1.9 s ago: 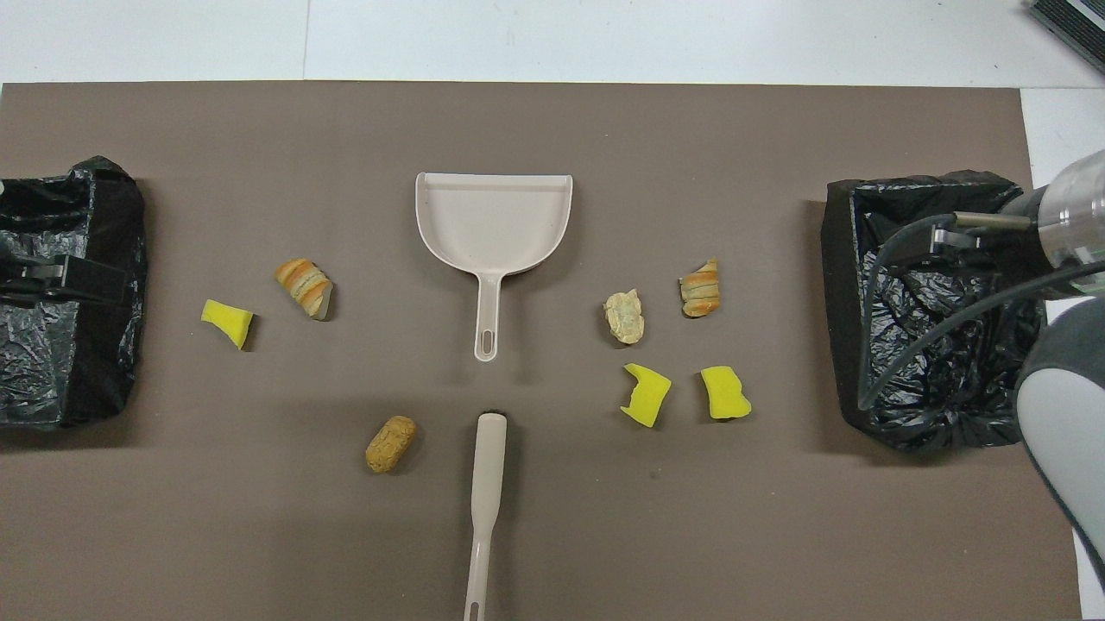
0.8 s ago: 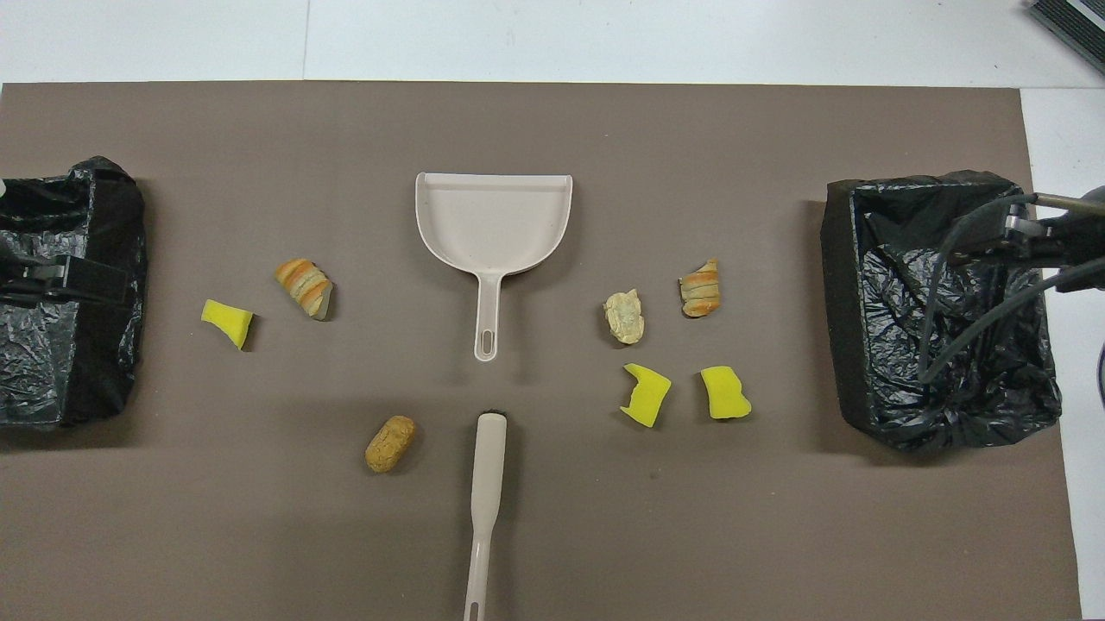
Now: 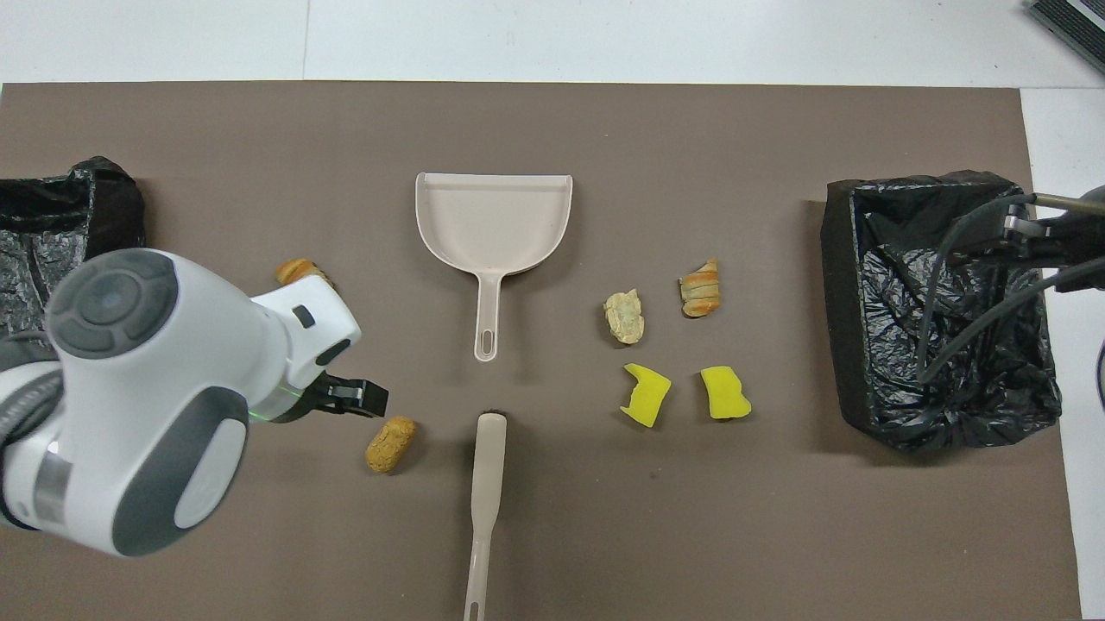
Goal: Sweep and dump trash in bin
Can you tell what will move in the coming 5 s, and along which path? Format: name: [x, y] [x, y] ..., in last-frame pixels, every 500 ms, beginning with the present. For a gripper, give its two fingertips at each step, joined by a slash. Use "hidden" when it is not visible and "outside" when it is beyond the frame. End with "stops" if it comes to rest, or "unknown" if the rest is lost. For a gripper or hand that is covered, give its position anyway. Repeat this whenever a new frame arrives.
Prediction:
beige hand brush: [485, 511] [485, 511] [485, 511] [485, 511] [467, 518] [427, 497] [355, 439] [247, 352] [169, 301] [201, 314] [276, 330]
yellow sponge wedge: hidden [228, 323] [228, 323] [228, 323] [228, 323] [228, 323] [228, 323] [228, 323] [228, 323] [259, 336] [308, 358]
striped croissant piece: [306, 286] [306, 286] [306, 286] [306, 286] [306, 286] [306, 286] [306, 286] [306, 286] [306, 286] [319, 292] [345, 301]
robot's left gripper: [366, 403]/[289, 395] [447, 495]/[381, 479] [509, 564]/[445, 546] [498, 567]/[460, 557] [470, 567]/[451, 563] [399, 521]/[378, 520] [272, 423]/[252, 422] [159, 342]/[139, 340] [148, 351]/[129, 348] [236, 363]/[219, 358] [266, 374]/[250, 368]
robot's right gripper: [1059, 278]/[956, 255] [1059, 278]/[956, 255] [1059, 278]/[956, 255] [1039, 295]/[937, 274] [921, 266]/[827, 253] [711, 237]/[631, 226] [593, 272]/[522, 264] [547, 289]/[481, 286] [527, 304]/[463, 305] [514, 313]/[475, 314] [501, 314]/[478, 314]

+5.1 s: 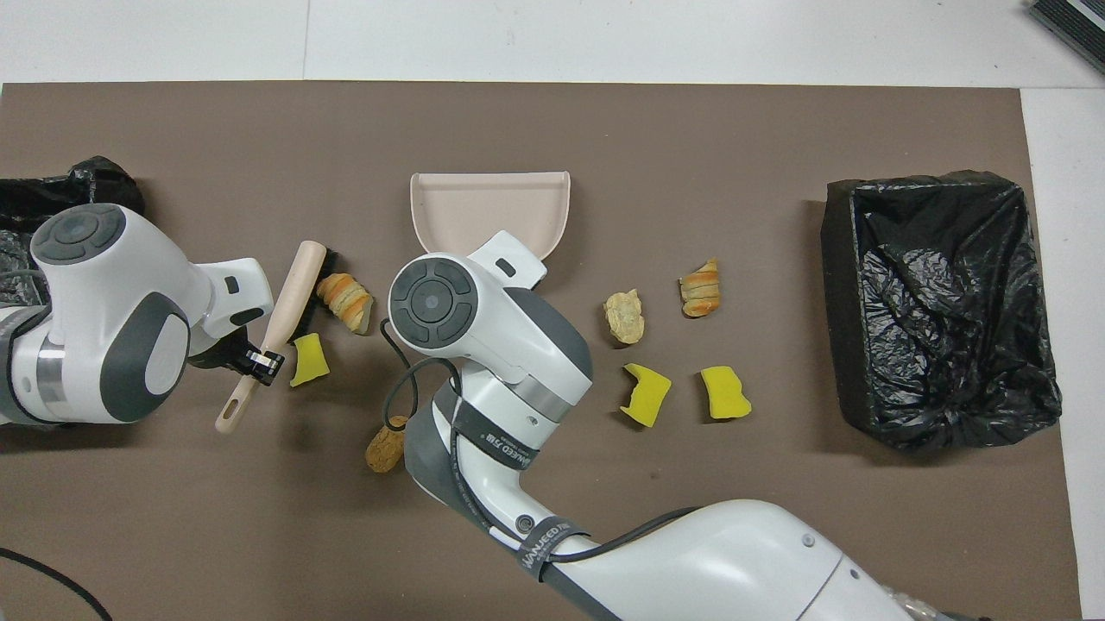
beige dustpan: [489, 236] [475, 226] [463, 279] [495, 324] [513, 350] stops
beige hand brush: [278, 330] [242, 300] [254, 312] [327, 358] [325, 369] [284, 381] [312, 442] [381, 469] [386, 431] [378, 380] [364, 381]
yellow sponge wedge: [309, 359] [309, 359] [309, 359] [340, 390] [340, 398] [337, 398] [342, 397] [368, 386] hidden [385, 307] [385, 307]
striped croissant piece: [347, 302] [347, 302] [347, 302] [400, 329] [412, 338] [413, 338] [413, 338] [413, 338] [414, 336] [428, 317] [428, 317]
brown nugget: [390, 443] [390, 443] [390, 443] [390, 443] [390, 443] [390, 443] [393, 441] [411, 425] [422, 398] [430, 385] [429, 385]
robot's left gripper: [265, 369]/[248, 364] [228, 348]/[209, 345] [257, 368]/[240, 362] [313, 410]/[298, 402] [315, 415]/[297, 410] [293, 424]/[272, 428] [337, 479]/[318, 490] [429, 478]/[416, 493] [423, 412]/[408, 424] [369, 402]/[351, 410] [365, 420]/[346, 425]
robot's right gripper: [500, 310]/[477, 311] [523, 321]/[499, 329] [560, 326]/[546, 347] [600, 317]/[598, 341] [603, 326]/[605, 349] stops

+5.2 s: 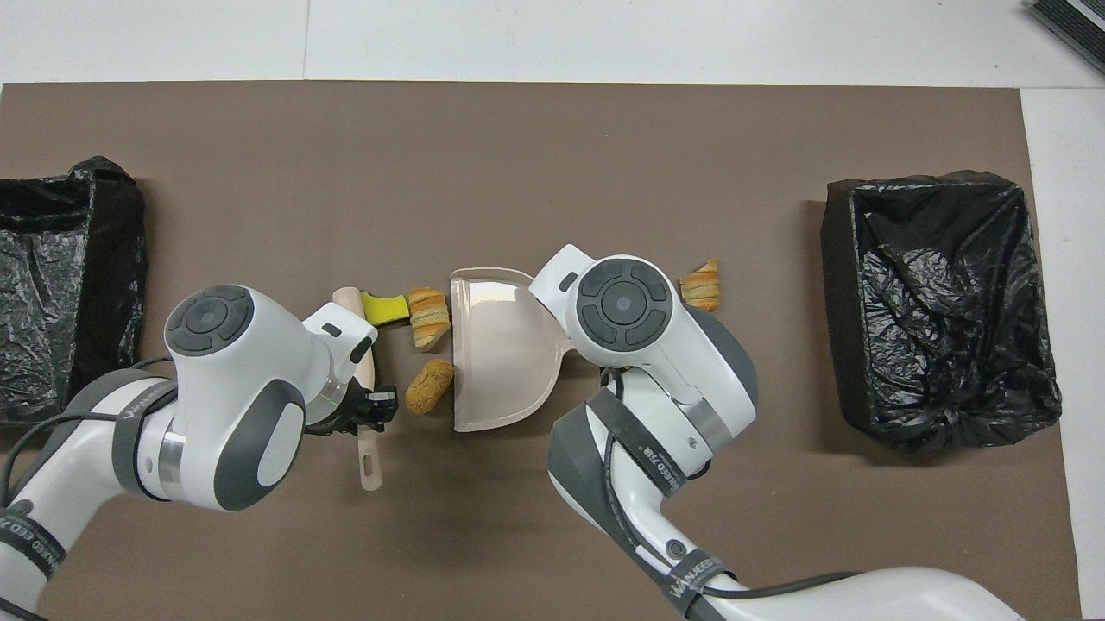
beige dustpan: [513, 348] [513, 348] [517, 345] [520, 338] [541, 311] [615, 285] [809, 279] [984, 293] [1035, 300] [1052, 299] [1076, 288]
beige hand brush: [359, 381] [419, 379] [463, 368] [410, 335] [370, 373] [396, 420] [433, 471] [449, 492] stops
yellow sponge wedge: [385, 307] [446, 310] [502, 310] [491, 306] [512, 280] [582, 253] [769, 258] [941, 281] [960, 287] [920, 285] [901, 286]
striped croissant piece: [428, 317] [486, 326] [534, 338] [536, 331] [559, 306] [632, 281] [817, 279] [988, 295] [998, 306] [939, 313] [912, 316]
brown nugget: [428, 385] [447, 389] [489, 385] [490, 381] [512, 359] [579, 336] [770, 338] [941, 355] [956, 357] [915, 351] [896, 352]
robot's left gripper: [382, 421]/[365, 425] [463, 425]/[445, 427] [468, 385]/[450, 389] [401, 390]/[383, 396] [383, 442]/[365, 446] [437, 499]/[418, 501] [464, 535]/[445, 537] [463, 536]/[444, 537] [462, 535]/[443, 537] [461, 534]/[442, 536] [471, 508]/[422, 515]
robot's right gripper: [605, 323]/[606, 346] [605, 323]/[607, 346] [612, 319]/[614, 342] [612, 308]/[614, 331] [684, 272]/[686, 297] [813, 251]/[813, 279] [1005, 250]/[1006, 277] outside outside outside outside

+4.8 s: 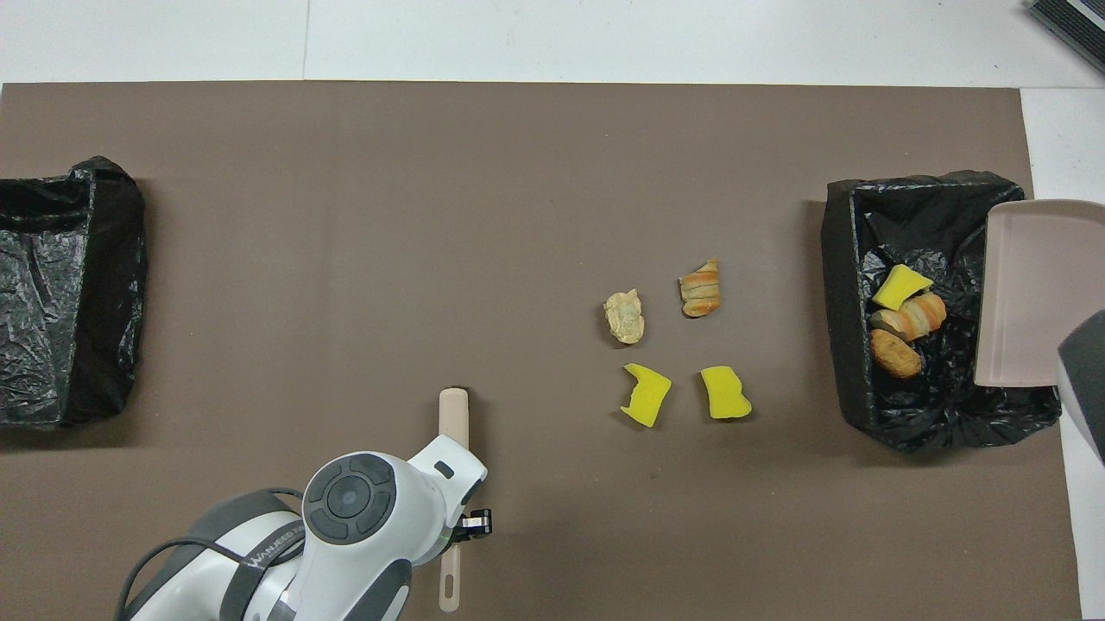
beige dustpan: [1072, 293] [1081, 281] [945, 219] [847, 170] [739, 133] [589, 161] [482, 214] [466, 233] stops
robot's left gripper: [464, 529]/[435, 533] [444, 447]/[377, 458] [353, 340]/[281, 350] [246, 284]/[167, 289] [223, 280]/[141, 279] [218, 283]/[135, 278] [217, 291]/[135, 282] [217, 290]/[135, 282] [231, 279]/[150, 270] [379, 269]/[311, 256] [481, 293]/[417, 286]
robot's right gripper: outside outside [1101, 242]/[1083, 273] [922, 246]/[892, 264] [686, 224]/[657, 227] [537, 269]/[513, 268] [477, 305]/[454, 306] [480, 304]/[449, 304] [528, 247]/[484, 242] [728, 225]/[652, 196] [873, 285]/[783, 259]

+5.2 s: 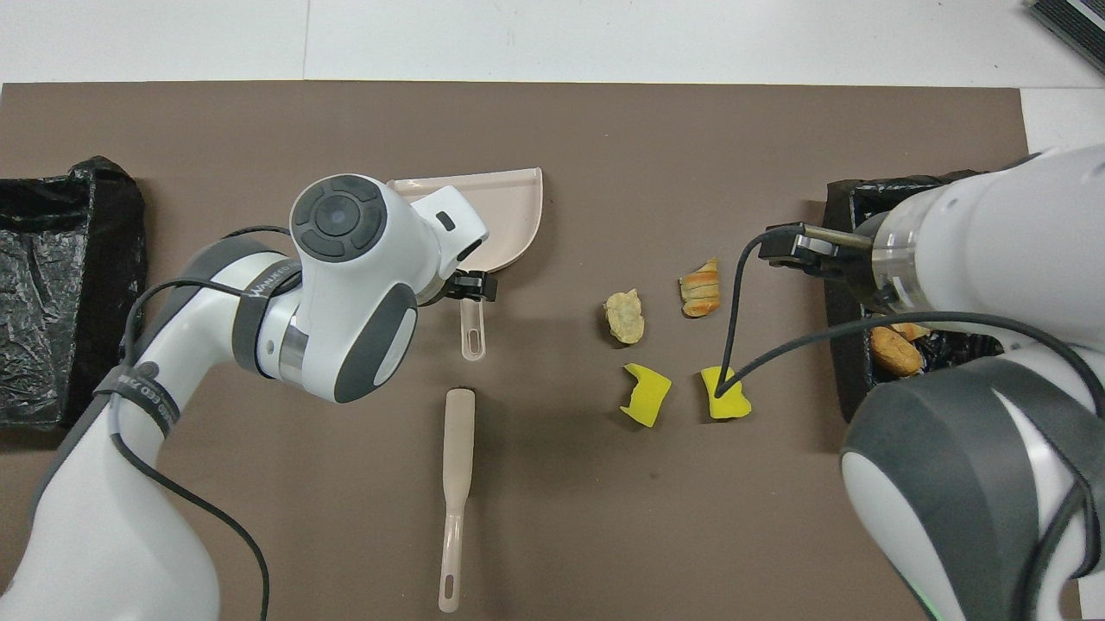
beige dustpan: [466, 236] [466, 236] [473, 236] [447, 211] [389, 200] [332, 193] [319, 191] [326, 209] [335, 242] stops
beige hand brush: [456, 490] [456, 490] [456, 490] [456, 490] [456, 490] [456, 490] [456, 490] [456, 490] [456, 490] [462, 485] [486, 468]
robot's left gripper: [502, 306]/[439, 300] [493, 315]/[447, 312] [479, 312]/[457, 311] [430, 288]/[407, 284] [310, 259]/[287, 251] [249, 260]/[230, 247] [235, 253]/[220, 236] [226, 258]/[219, 237] [227, 270]/[224, 248] stops
robot's right gripper: [875, 292]/[785, 268] [916, 281]/[825, 262] [942, 299]/[845, 284] [964, 282]/[863, 266] [945, 281]/[843, 268] [744, 355]/[647, 350] [558, 451]/[473, 447] [487, 513]/[415, 511] [485, 540]/[423, 542] [472, 540]/[439, 541] [473, 525]/[454, 524]

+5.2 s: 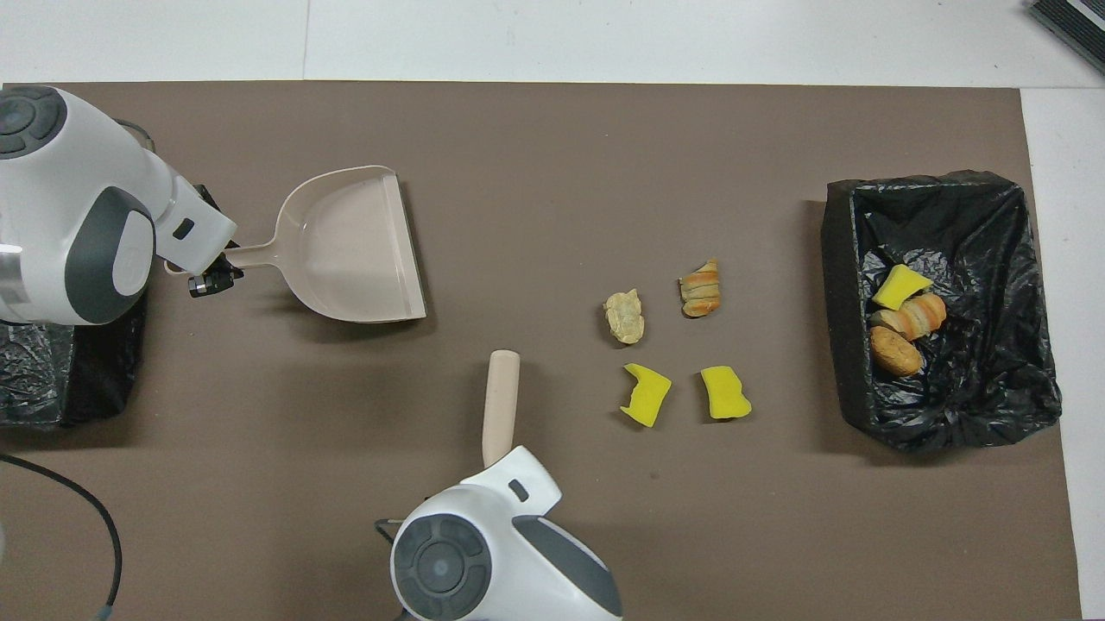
beige dustpan: [342, 247] [394, 264] [429, 292] [464, 313] [500, 329] [501, 335] [494, 330] [483, 316] [475, 304] [488, 310] [499, 321]
beige hand brush: [494, 462] [623, 444] [708, 466] [751, 468] [685, 433] [555, 458] [541, 452] [546, 400] [558, 351] [621, 329] [715, 314]
curved yellow sponge piece: [646, 395] [646, 395] [646, 395] [646, 395] [634, 392] [549, 398] [539, 395] [526, 372] [517, 353] [540, 358] [552, 366]
yellow sponge chunk: [725, 393] [725, 393] [725, 393] [725, 393] [677, 359] [558, 361] [524, 361] [505, 335] [490, 313] [504, 319] [514, 330]
pale pastry piece: [623, 316] [623, 316] [623, 316] [623, 316] [623, 316] [596, 326] [599, 313] stops
robot's left gripper: [232, 271]/[229, 249] [299, 284]/[298, 262] [351, 324]/[349, 302] [382, 339]/[380, 317] [406, 358]/[404, 335] [405, 355]/[402, 333] [397, 347]/[394, 325] [382, 339]/[378, 317] [380, 338]/[375, 316] [407, 358]/[400, 336] [411, 361]/[405, 340]
robot's right gripper: [501, 505]/[482, 503] [630, 498]/[612, 491] [730, 525]/[712, 515] [719, 501]/[703, 492] [621, 475]/[605, 466] [545, 504]/[529, 498] [535, 492]/[517, 489] [543, 441]/[525, 438] [585, 382]/[567, 382] [699, 362]/[680, 365] [773, 365]/[755, 368]

